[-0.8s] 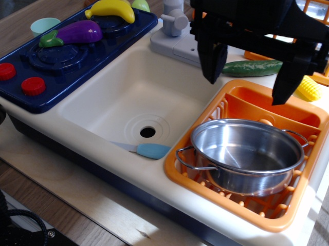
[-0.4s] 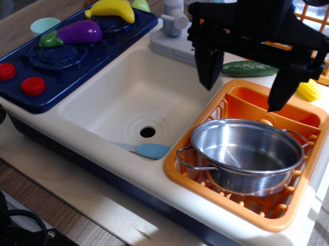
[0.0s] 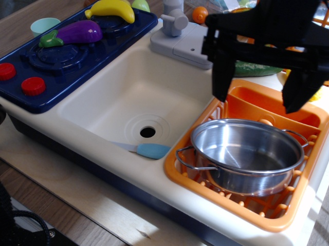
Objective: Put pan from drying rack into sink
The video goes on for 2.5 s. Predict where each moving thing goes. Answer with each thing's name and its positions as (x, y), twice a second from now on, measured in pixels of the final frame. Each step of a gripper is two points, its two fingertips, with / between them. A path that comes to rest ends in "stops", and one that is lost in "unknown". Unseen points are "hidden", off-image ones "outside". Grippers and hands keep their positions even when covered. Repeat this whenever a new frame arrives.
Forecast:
black robot gripper: (223, 102)/(288, 113) (272, 146)/(312, 130) (268, 186)/(300, 150) (251, 201)/(287, 160) (228, 204)/(274, 164) (226, 209)/(266, 175)

